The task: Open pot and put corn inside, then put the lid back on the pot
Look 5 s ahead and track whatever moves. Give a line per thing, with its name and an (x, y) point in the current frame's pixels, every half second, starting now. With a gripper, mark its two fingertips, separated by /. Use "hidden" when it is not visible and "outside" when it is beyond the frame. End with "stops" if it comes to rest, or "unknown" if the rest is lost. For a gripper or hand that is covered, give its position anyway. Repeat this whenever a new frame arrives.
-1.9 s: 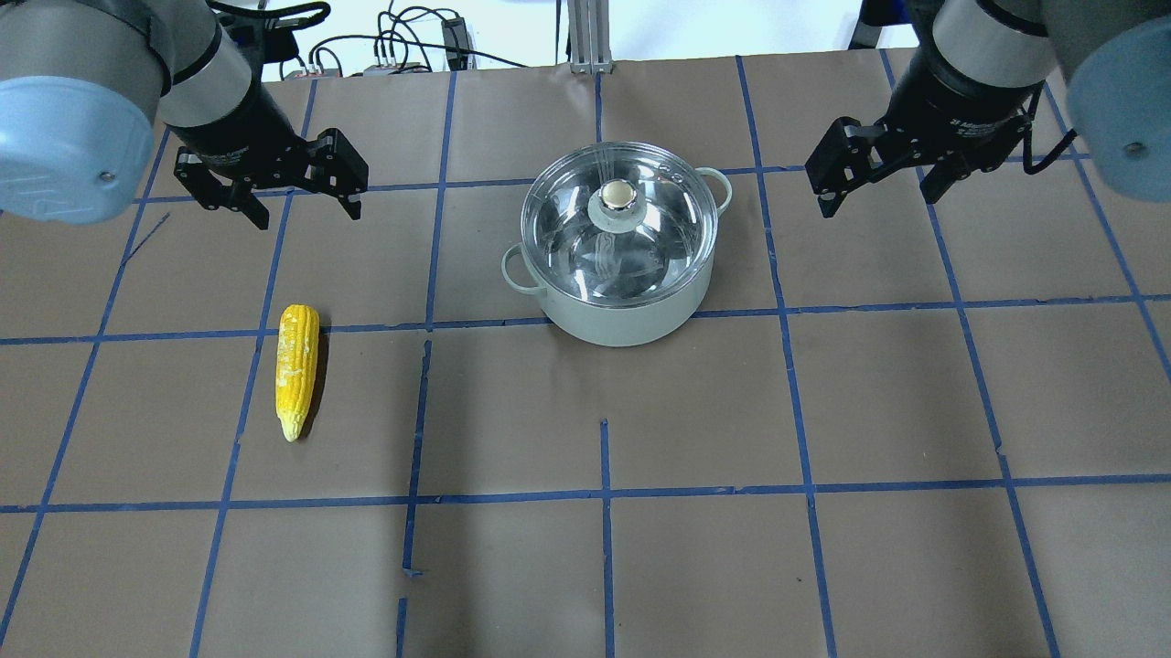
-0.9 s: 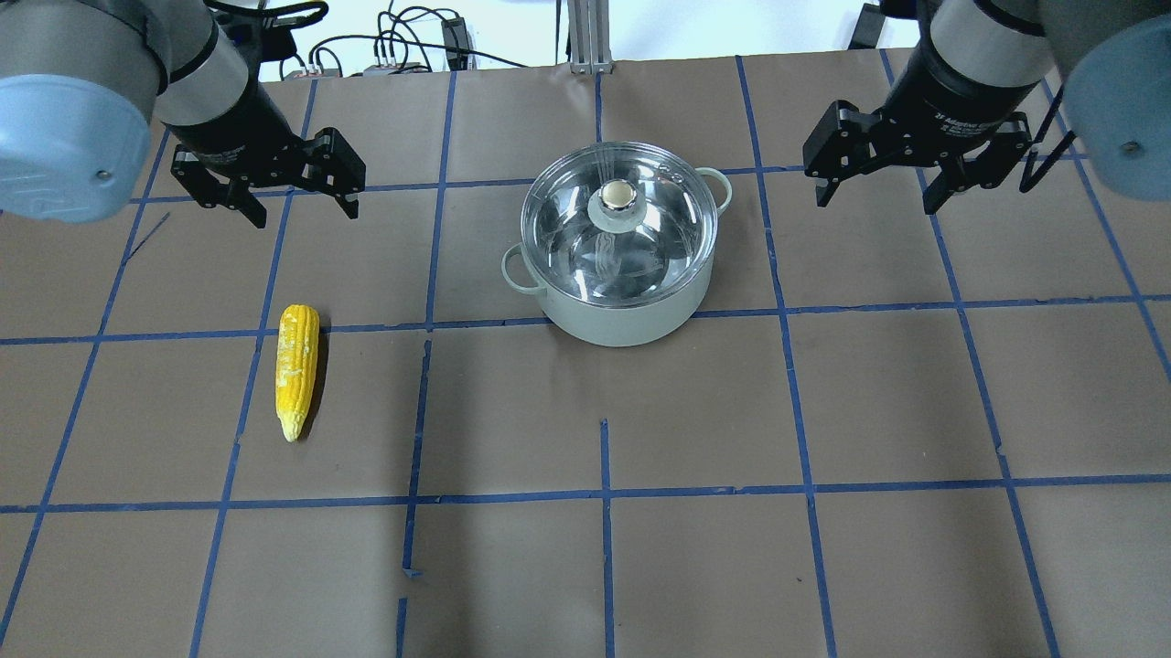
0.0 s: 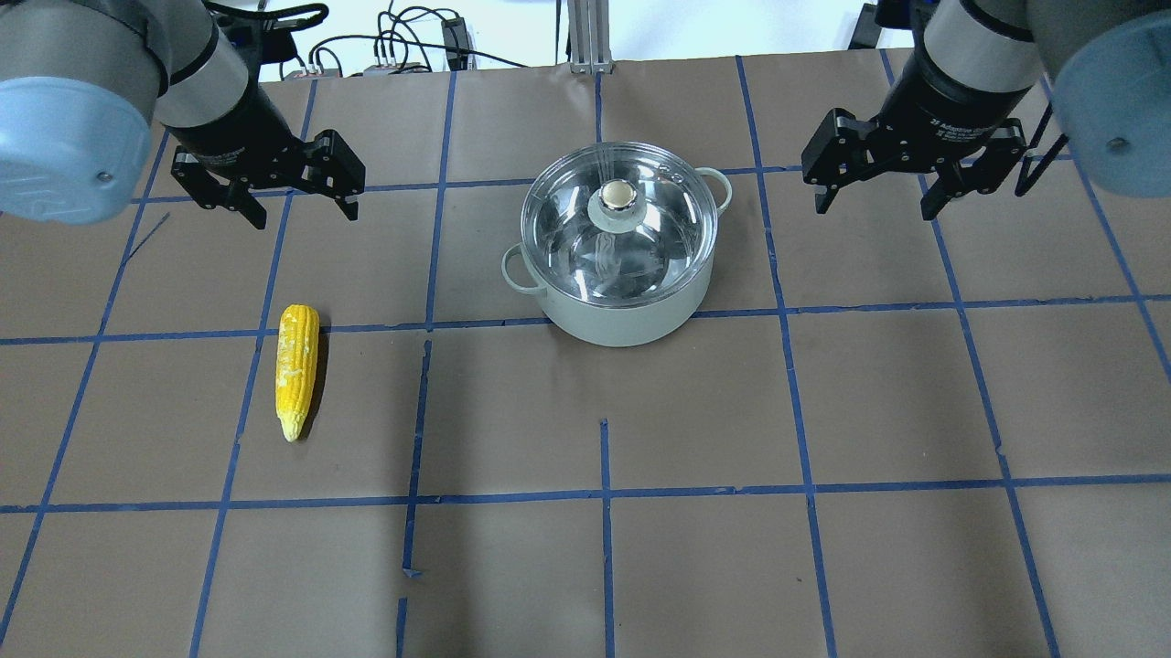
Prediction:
yellow corn cob: (296, 369) (296, 369) (296, 369) (296, 369) (296, 369) (296, 369) (297, 370) (299, 372) (300, 371) (291, 361) (271, 348)
robot's left gripper: (267, 222)/(351, 214) (210, 230)/(290, 228) (211, 253)/(285, 254) (262, 295)/(328, 295) (273, 312)/(336, 312) (264, 328)/(326, 328) (268, 338)/(329, 338) (273, 338)/(332, 338) (296, 334)/(325, 334) (296, 325)/(312, 325) (273, 310)/(290, 310)
robot's right gripper: (821, 206)/(918, 213) (818, 206)/(913, 213) (812, 207)/(905, 213) (723, 176)/(810, 173) (607, 174)/(680, 160) (588, 197)/(652, 182) (585, 221)/(647, 204) (593, 225)/(639, 210) (599, 225)/(632, 214) (585, 212)/(642, 193) (579, 201)/(641, 181)

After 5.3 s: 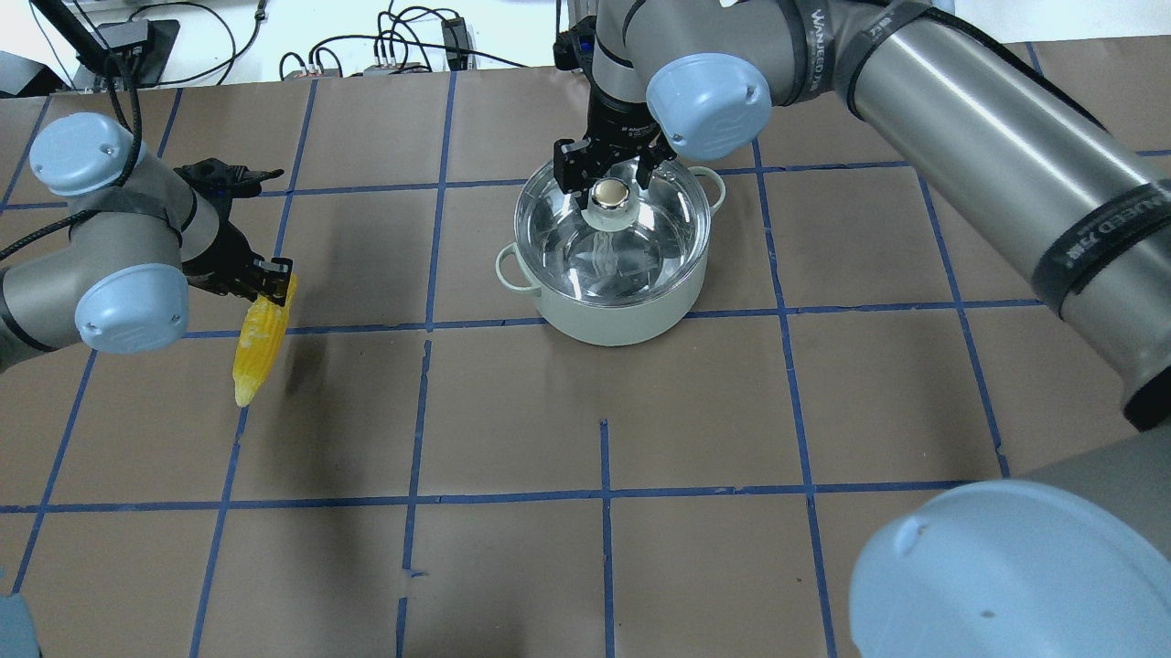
yellow corn cob: (262, 338) (224, 299) (260, 278) (296, 257) (358, 230) (497, 187) (636, 144) (629, 178) (616, 216) (609, 239) (611, 238)
glass pot lid with knob: (611, 223) (626, 216) (696, 176) (766, 136) (834, 108) (895, 116) (956, 124) (958, 124) (957, 123) (931, 121) (850, 121)
robot's left gripper: (264, 299)/(281, 299) (219, 256)/(237, 256) (199, 230)/(219, 229) (226, 220)/(246, 217) (365, 181)/(385, 174) (526, 110)/(545, 98) (616, 112)/(633, 101) (599, 163)/(616, 155) (577, 179)/(605, 167) (509, 157)/(578, 130) (305, 140)/(384, 123)
robot's right gripper: (582, 203)/(639, 185) (594, 201)/(629, 190) (593, 183)/(628, 171) (658, 114)/(696, 101) (854, 74)/(896, 69) (933, 85)/(976, 81) (939, 85)/(982, 81) (940, 86)/(983, 81) (939, 86)/(982, 81) (935, 83)/(978, 78) (824, 85)/(866, 78)

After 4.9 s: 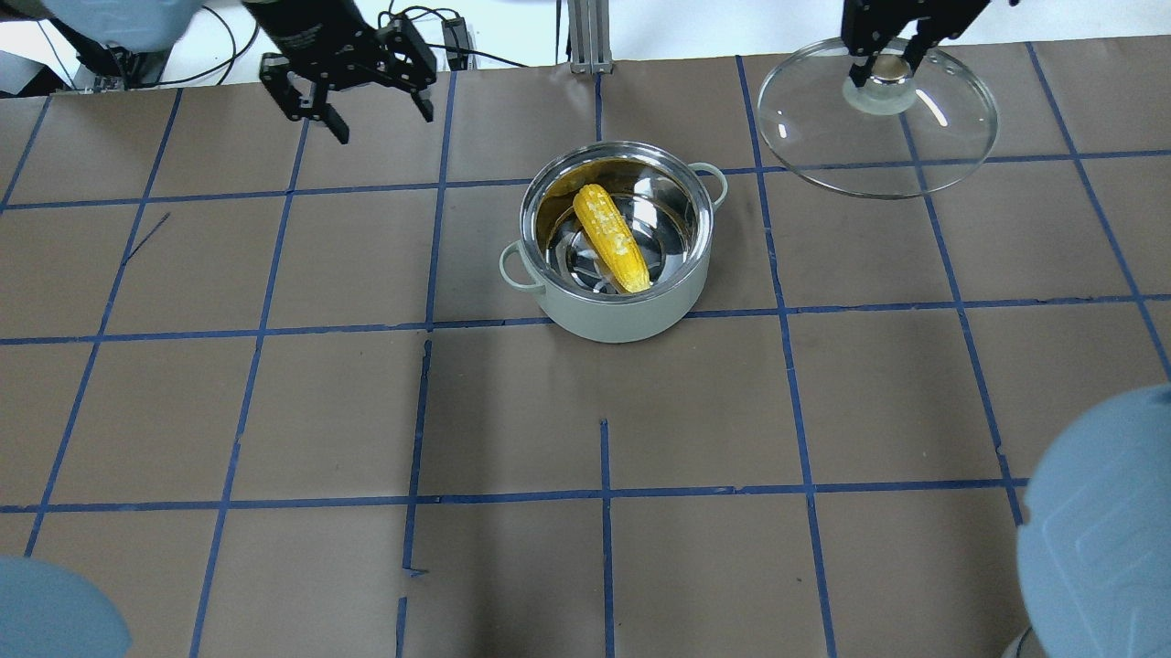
glass pot lid with knob: (876, 117) (757, 137) (660, 164) (641, 191) (631, 208) (622, 218) stops
robot's left gripper: (355, 138)/(432, 118) (172, 163)/(255, 159) (159, 205)/(241, 203) (174, 246)/(256, 245) (213, 261)/(297, 252) (243, 259)/(328, 247) (252, 253)/(334, 239) (257, 238)/(338, 225) (257, 231)/(339, 219) (262, 239)/(344, 229) (260, 251)/(344, 241)
robot's right gripper: (858, 83)/(901, 76) (726, 105)/(767, 99) (635, 133)/(676, 126) (615, 165)/(654, 159) (605, 179)/(644, 173) (597, 189)/(636, 182) (596, 189)/(634, 183) (595, 189)/(633, 183) (595, 191)/(633, 184) (587, 190)/(638, 182) (587, 180)/(647, 170)

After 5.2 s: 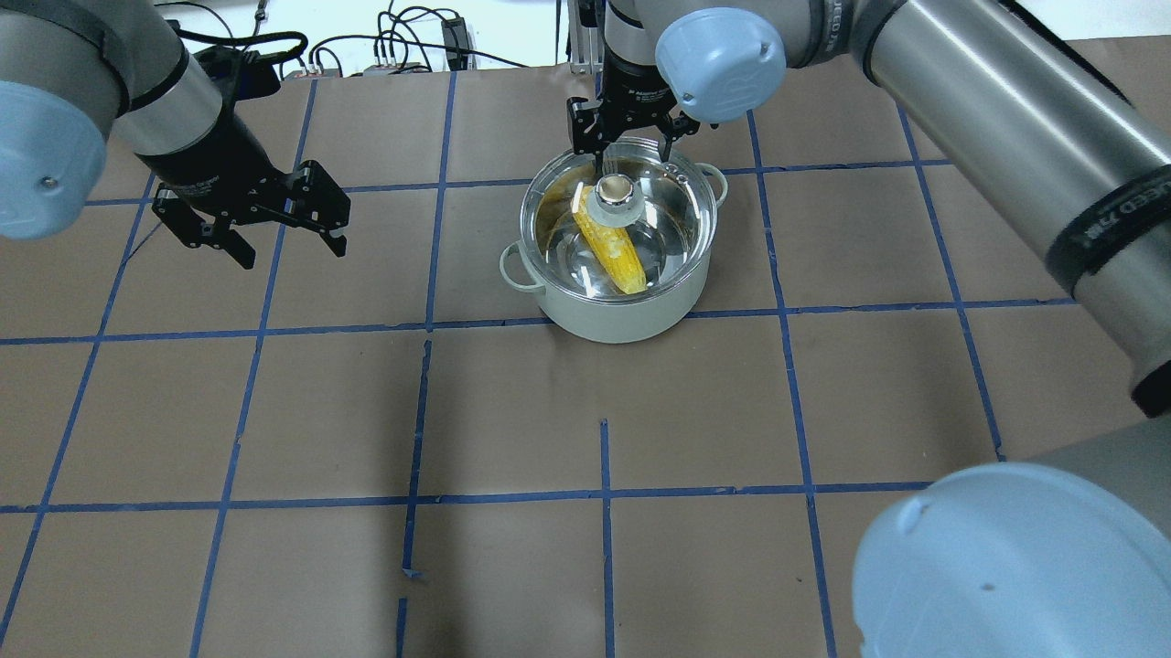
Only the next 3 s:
robot's left gripper: (257, 260)/(341, 249) (268, 263)/(349, 248) (269, 247)/(349, 233) (267, 245)/(348, 231) (269, 232)/(349, 219) (253, 232)/(335, 220) (244, 244)/(328, 231)
robot's right gripper: (600, 167)/(660, 157) (669, 100)/(736, 92) (756, 80)/(837, 73) (782, 113)/(870, 106) (793, 172)/(885, 163) (795, 208)/(888, 200) (795, 211)/(886, 204)

